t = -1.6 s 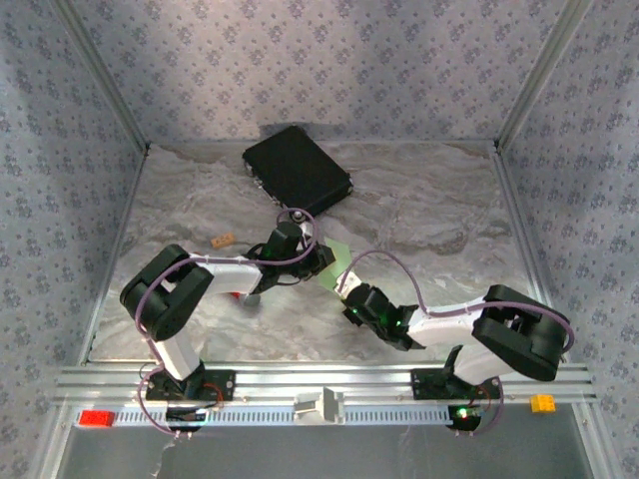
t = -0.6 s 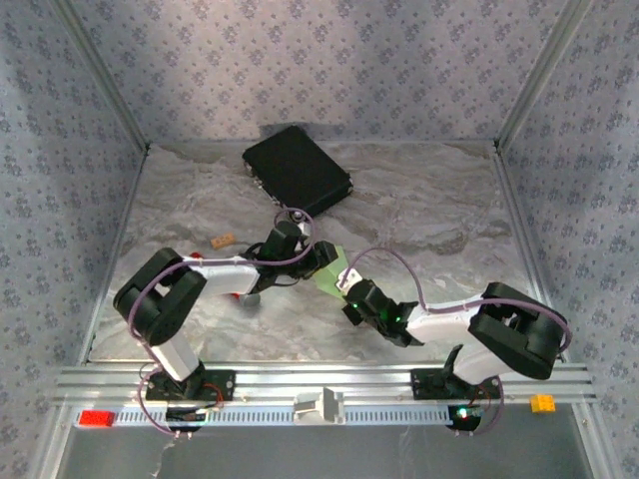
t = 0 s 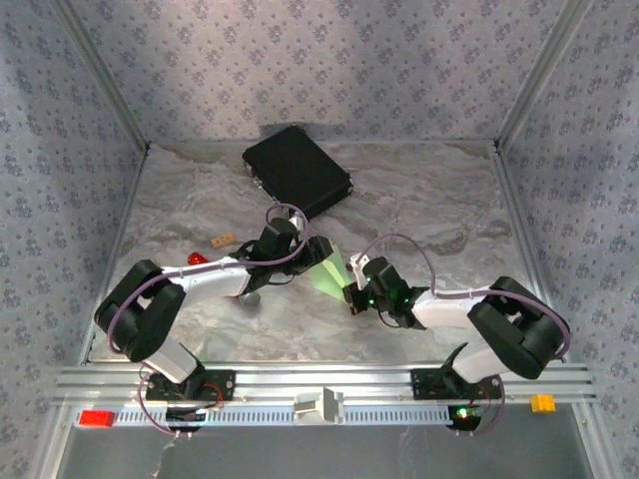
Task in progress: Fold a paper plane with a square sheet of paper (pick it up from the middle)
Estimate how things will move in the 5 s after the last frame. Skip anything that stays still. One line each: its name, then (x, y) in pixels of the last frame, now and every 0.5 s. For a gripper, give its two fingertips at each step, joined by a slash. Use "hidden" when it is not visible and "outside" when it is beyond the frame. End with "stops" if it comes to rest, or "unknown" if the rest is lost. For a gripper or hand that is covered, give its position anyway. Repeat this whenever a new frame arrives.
robot's left gripper: (317, 258)/(331, 249) (317, 259)/(330, 250) (322, 260)/(325, 258) (329, 269)/(331, 268) (333, 268)/(335, 267) (336, 267)/(338, 266) stops

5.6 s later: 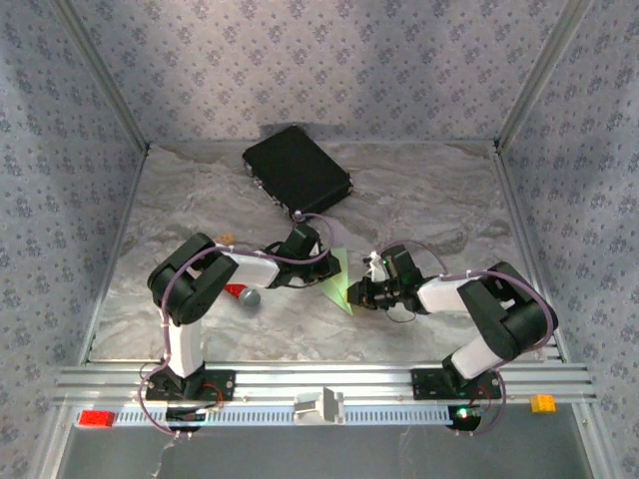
robot's right gripper: (345, 299)/(346, 299) (348, 304)/(349, 304) (349, 306)/(350, 306) (351, 310)/(352, 310) (353, 314)/(354, 314) (347, 292)/(347, 292) (337, 297)/(338, 297) (341, 304)/(342, 304) (349, 316)/(349, 316) (350, 307)/(350, 307) (337, 290)/(337, 290)

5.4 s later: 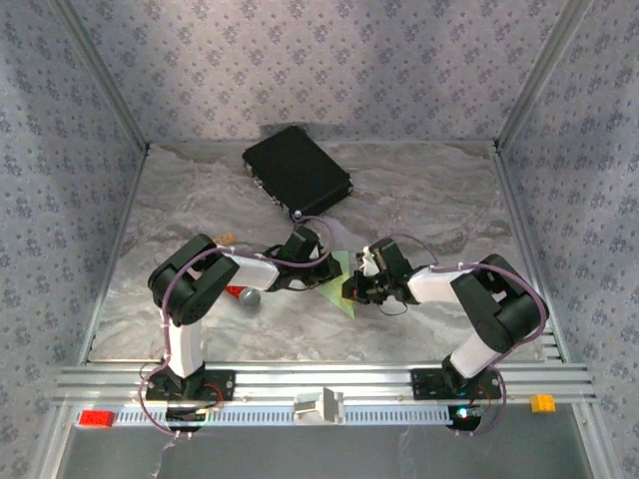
robot's left gripper: (340, 273)/(341, 273) (340, 267)/(342, 266) (344, 280)/(344, 280) (336, 270)/(337, 270) (328, 261)/(328, 260) (323, 256)/(323, 256) (322, 256)/(322, 256) (320, 255)/(321, 255) (318, 250)/(320, 250) (336, 271)/(337, 271) (336, 274)/(337, 273)

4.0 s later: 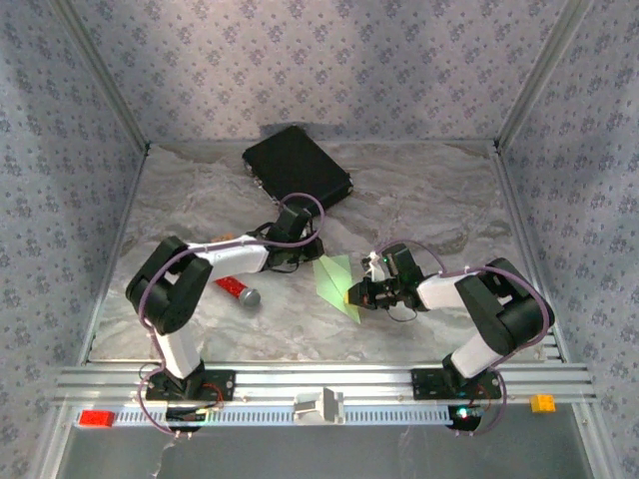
robot's left gripper: (319, 250)/(320, 250) (336, 271)/(337, 271) (336, 274)/(337, 273) (337, 273)/(337, 273) (337, 273)/(337, 273) (337, 273)/(337, 273) (337, 273)/(338, 273) (337, 273)/(338, 273) (337, 273)/(338, 273) (351, 283)/(352, 282) (342, 278)/(342, 278)
robot's right gripper: (346, 301)/(346, 301) (346, 301)/(346, 301) (338, 297)/(339, 297) (337, 294)/(337, 294) (347, 306)/(347, 306) (344, 300)/(344, 300) (361, 321)/(361, 321) (347, 294)/(348, 295) (350, 302)/(350, 302) stops

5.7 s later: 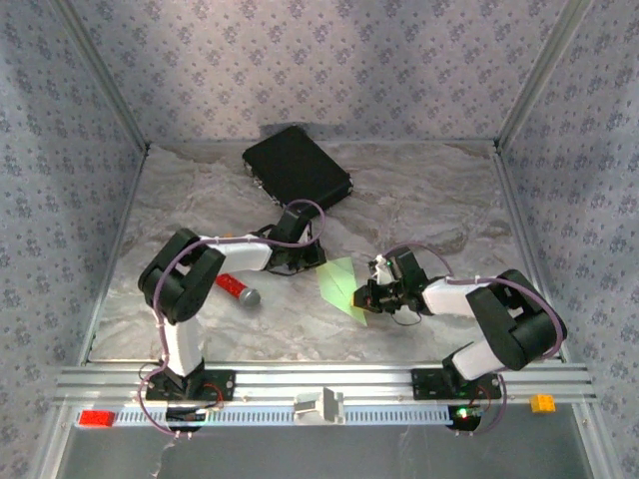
robot's left gripper: (322, 261)/(324, 261) (334, 260)/(336, 259) (333, 268)/(334, 268) (333, 268)/(334, 268) (333, 268)/(334, 268) (333, 268)/(334, 268) (333, 268)/(334, 268) (334, 268)/(334, 267) (333, 267)/(336, 266) (332, 257)/(339, 255) (332, 257)/(338, 255)
robot's right gripper: (352, 303)/(352, 303) (352, 303)/(353, 304) (353, 304)/(353, 305) (359, 301)/(368, 305) (359, 316)/(368, 321) (359, 320)/(368, 326) (356, 315)/(364, 320) (355, 310)/(362, 314) (358, 311)/(360, 313) stops

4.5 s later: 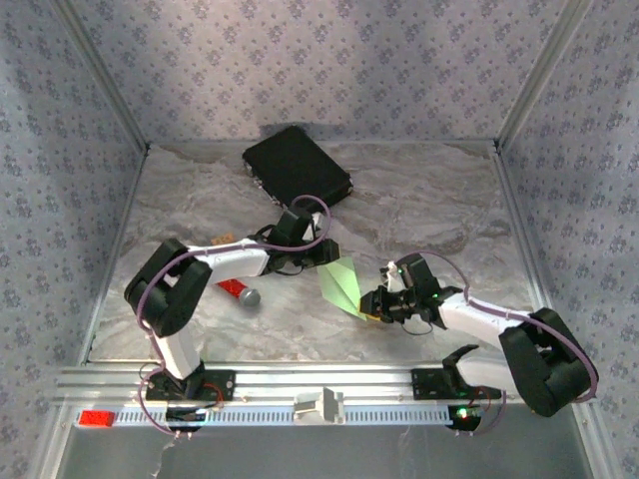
green folded paper: (341, 285) (346, 278) (356, 264) (369, 250) (353, 264) (349, 274) stops
robot's left gripper: (332, 257)/(339, 255) (332, 257)/(338, 255) (317, 248)/(324, 246) (294, 248)/(302, 246) (260, 249)/(269, 245) (268, 256)/(277, 252) (285, 260)/(293, 257) (291, 264)/(298, 260) (325, 262)/(330, 261) (344, 263)/(348, 262) (345, 268)/(349, 267)
robot's right gripper: (358, 309)/(362, 311) (360, 309)/(361, 309) (368, 290)/(368, 290) (392, 284)/(393, 284) (358, 303)/(363, 299) (357, 287)/(362, 287) (349, 296)/(351, 296) (336, 292)/(338, 295) (370, 268)/(374, 271) (376, 280)/(379, 284) (374, 282)/(379, 286)

